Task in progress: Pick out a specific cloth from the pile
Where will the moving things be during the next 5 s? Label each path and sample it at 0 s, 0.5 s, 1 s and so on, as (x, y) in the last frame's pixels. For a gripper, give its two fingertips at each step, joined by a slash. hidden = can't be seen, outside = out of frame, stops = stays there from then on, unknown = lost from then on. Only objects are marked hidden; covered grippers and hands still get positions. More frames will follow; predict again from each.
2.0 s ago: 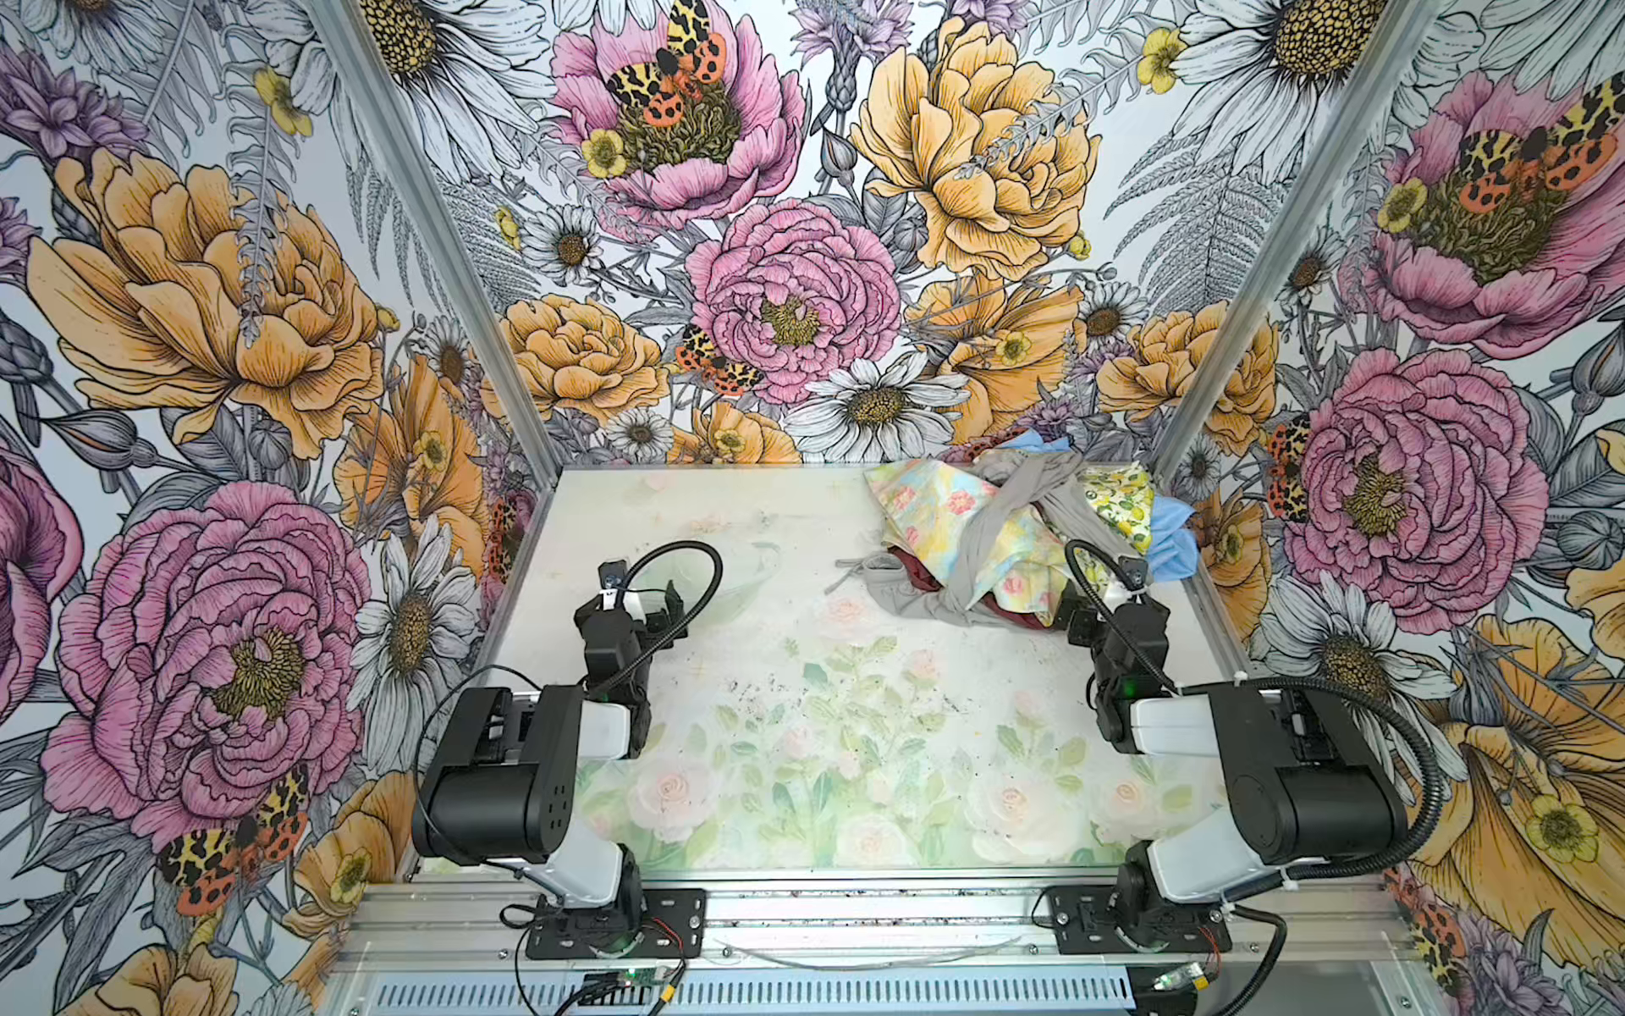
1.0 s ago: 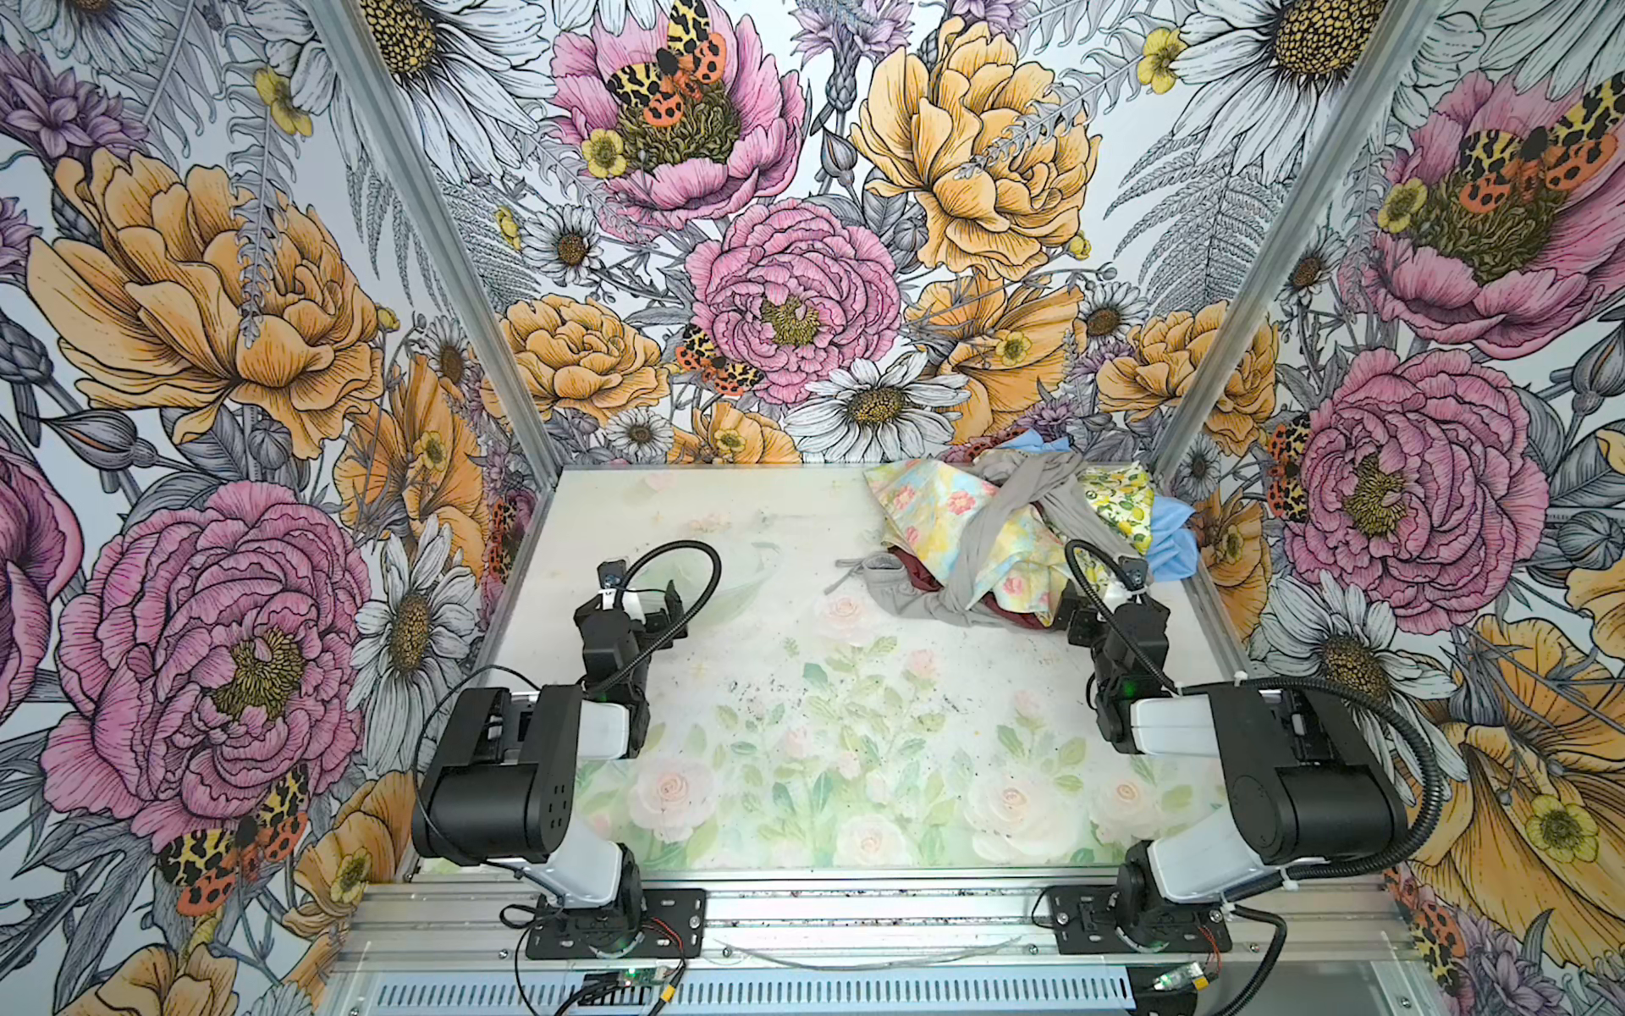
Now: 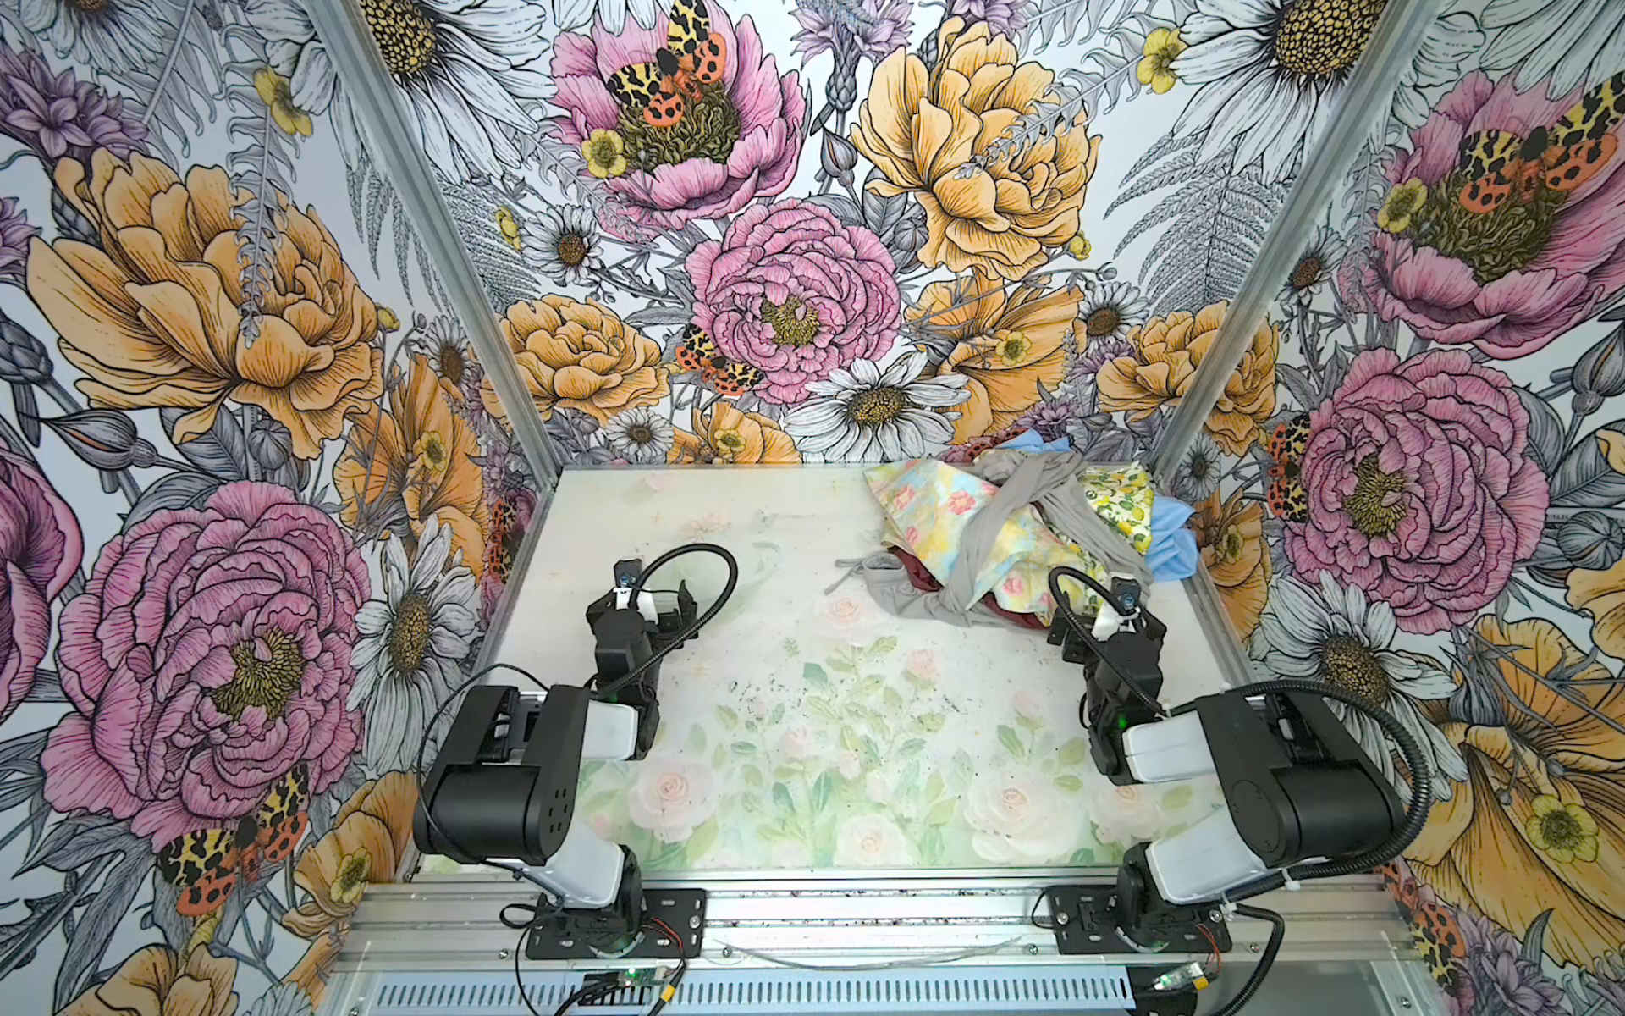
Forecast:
robot's left gripper: (619, 591)/(683, 585) (627, 573)/(693, 570) (655, 544)/(723, 541) (715, 538)/(778, 538) (822, 586)/(878, 605) (828, 591)/(884, 611) (830, 592)/(887, 613) (861, 599)/(912, 626) (864, 594)/(914, 625) stops
robot's right gripper: (1067, 596)/(1135, 607) (1070, 593)/(1139, 605) (1074, 586)/(1145, 599) (1113, 531)/(1188, 559) (1095, 476)/(1165, 500) (1062, 515)/(1118, 531) (1147, 495)/(1188, 521) (1167, 490)/(1192, 520) (1162, 510)/(1182, 544) (1154, 514)/(1169, 548) (1168, 510)/(1169, 511)

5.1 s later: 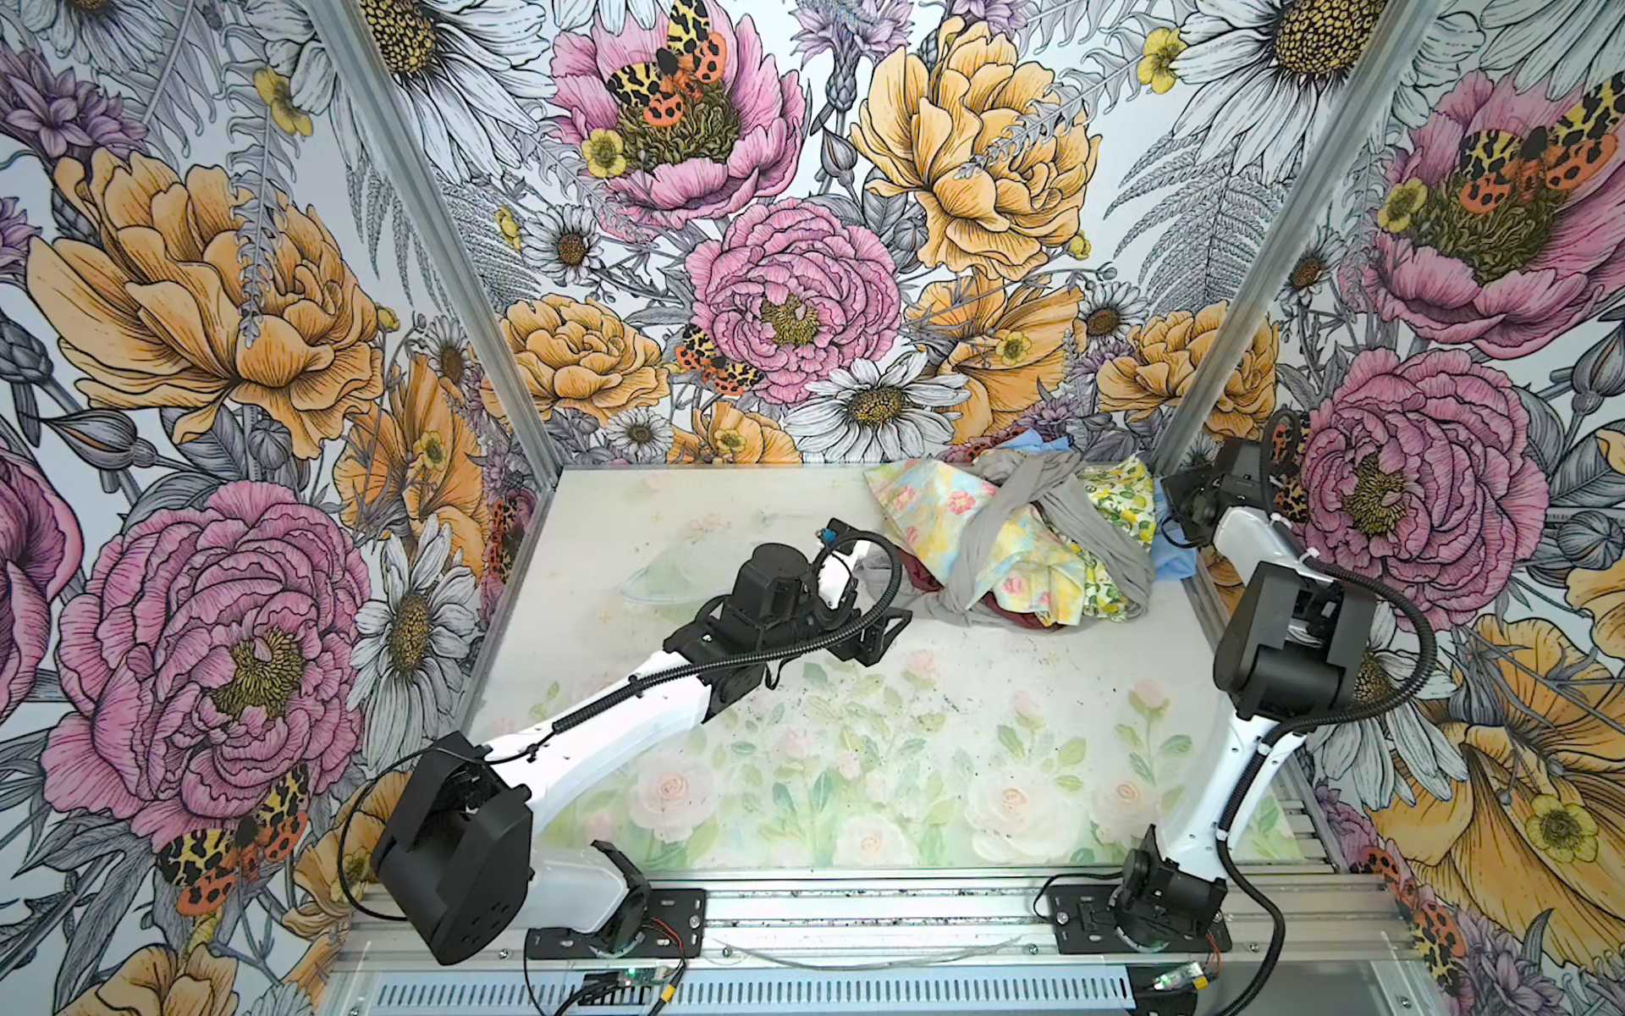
light blue shirt: (1150, 518) (1165, 467) (1190, 396) (1088, 408) (1023, 437) (1025, 474) (1039, 485) (1031, 469) (1033, 458) (1031, 459) (985, 451)
robot's left gripper: (858, 584)/(909, 617) (848, 579)/(900, 609) (844, 583)/(895, 610) (823, 560)/(877, 578) (896, 493)/(952, 512) (964, 449)/(1000, 461) (983, 432)/(985, 432) (992, 344)/(993, 344) (996, 348)/(998, 348) (989, 371)/(990, 371) (919, 372)/(921, 372)
robot's right gripper: (1177, 492)/(1177, 494) (1216, 353)/(1217, 354) (1310, 188)/(1311, 189) (1092, 271)/(1092, 273) (990, 329)/(991, 330) (984, 376)/(985, 377) (1045, 433)/(1052, 442) (1070, 493)/(1119, 527) (1089, 495)/(1106, 543) (1091, 428)/(1091, 430) (1023, 339)/(1024, 340)

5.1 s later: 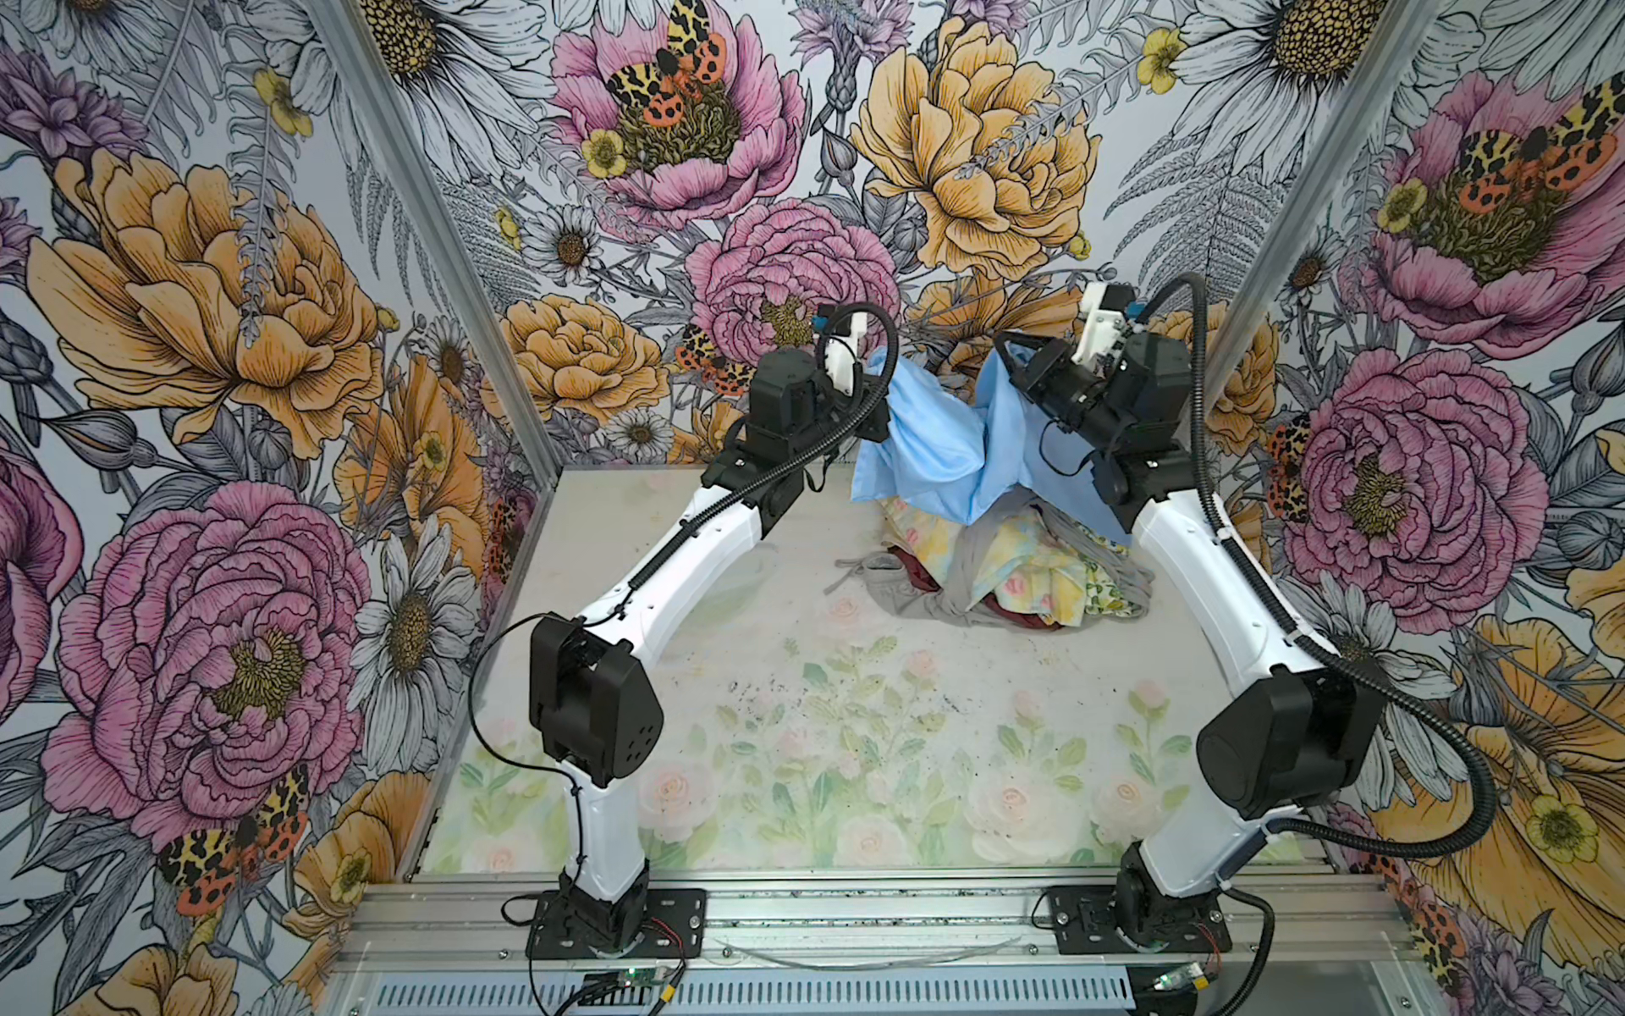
light blue shirt: (978, 450) (920, 479) (937, 538) (947, 538) (960, 534) (963, 526) (950, 501) (895, 444) (797, 446) (657, 457) (577, 489)
robot's left gripper: (903, 372)/(904, 373) (852, 396)/(853, 396) (915, 468)/(930, 473) (925, 466)/(956, 481) (948, 473)/(977, 495) (957, 453)/(976, 466) (952, 445)/(953, 446) (867, 385)/(869, 385) (728, 370)/(730, 370) (563, 358)/(565, 357) (491, 384)/(494, 383)
robot's right gripper: (997, 335)/(998, 336) (906, 359)/(907, 359) (908, 441)/(910, 441) (921, 436)/(922, 437) (917, 435)/(918, 436) (920, 438)/(921, 439) (921, 446)/(922, 447) (957, 453)/(988, 463) (964, 493)/(1012, 495) (967, 519)/(1018, 517) (967, 521)/(1018, 518)

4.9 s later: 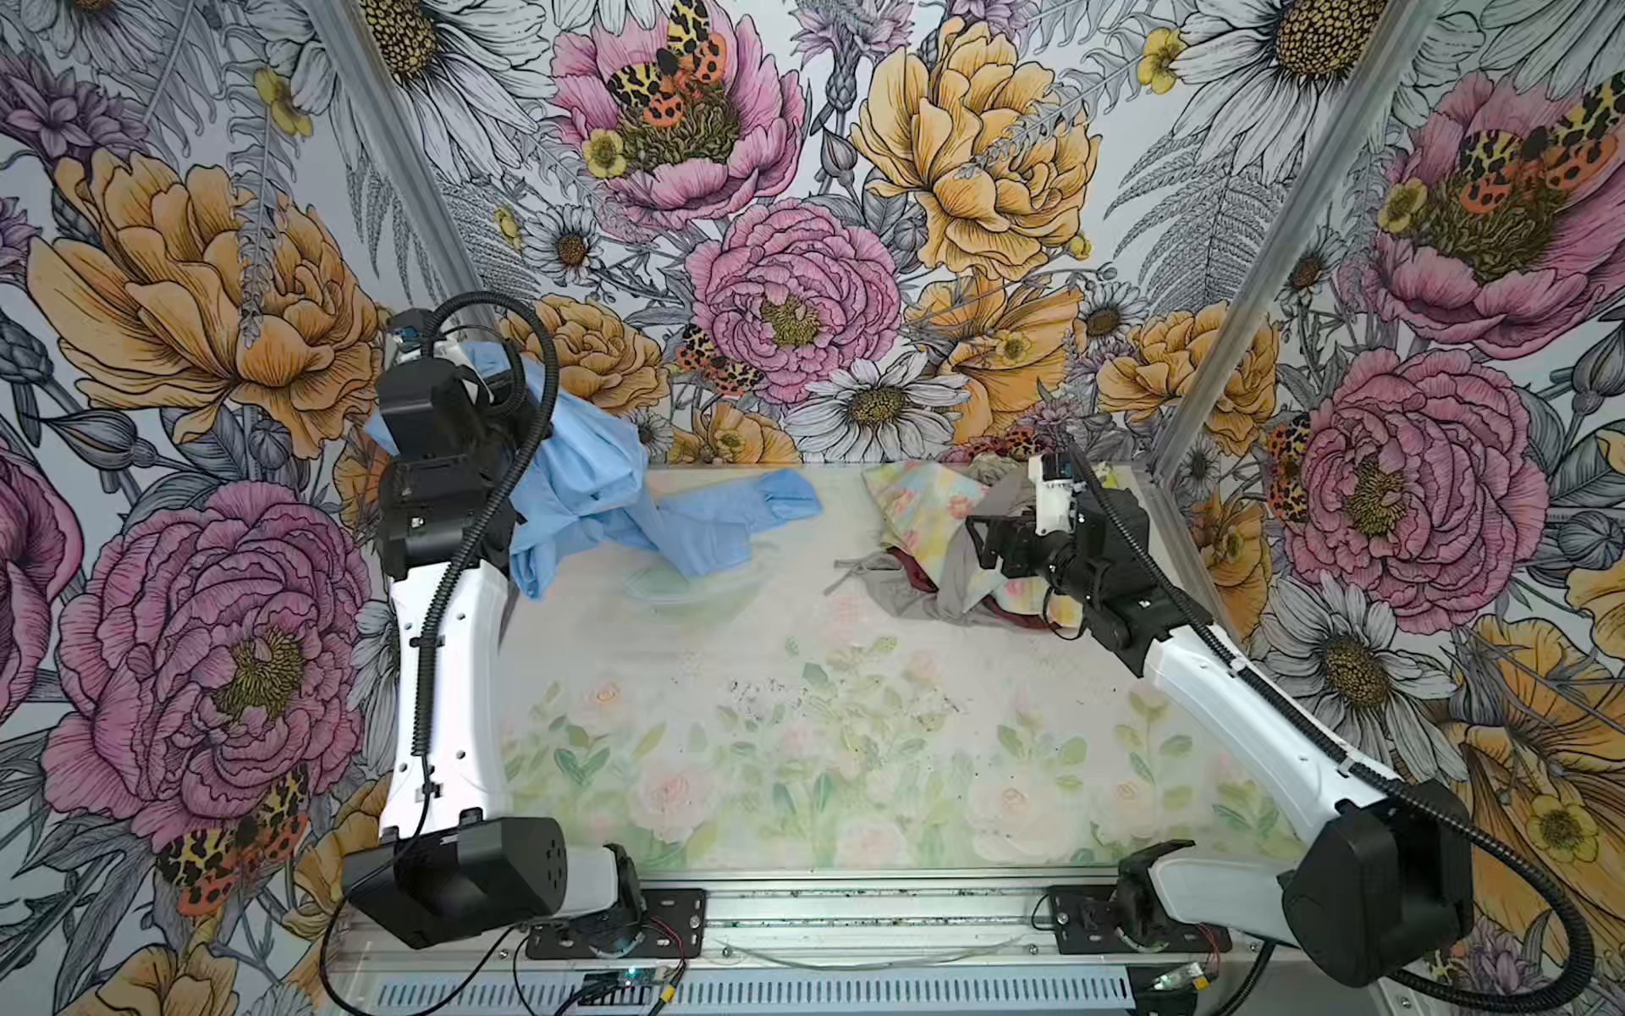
light blue shirt: (584, 485) (548, 507) (498, 527) (623, 525) (678, 549) (662, 566) (640, 565) (630, 562) (631, 567) (627, 564) (619, 558)
robot's left gripper: (503, 380)/(505, 379) (455, 411)/(458, 410) (412, 438)/(416, 437) (640, 422)/(643, 421) (657, 506)/(659, 506) (655, 561)/(657, 561) (606, 564)/(608, 563) (578, 532)/(631, 514) (574, 546)/(637, 530) (620, 584)/(682, 583) (593, 576)/(661, 567)
robot's right gripper: (968, 520)/(1019, 517) (950, 530)/(1001, 524) (929, 529)/(980, 521) (936, 532)/(988, 525) (938, 538)/(989, 533) (932, 541)/(981, 536) (932, 540)/(983, 536) (937, 534)/(989, 529) (943, 537)/(994, 533) (946, 549)/(998, 544) (980, 576)/(1041, 568)

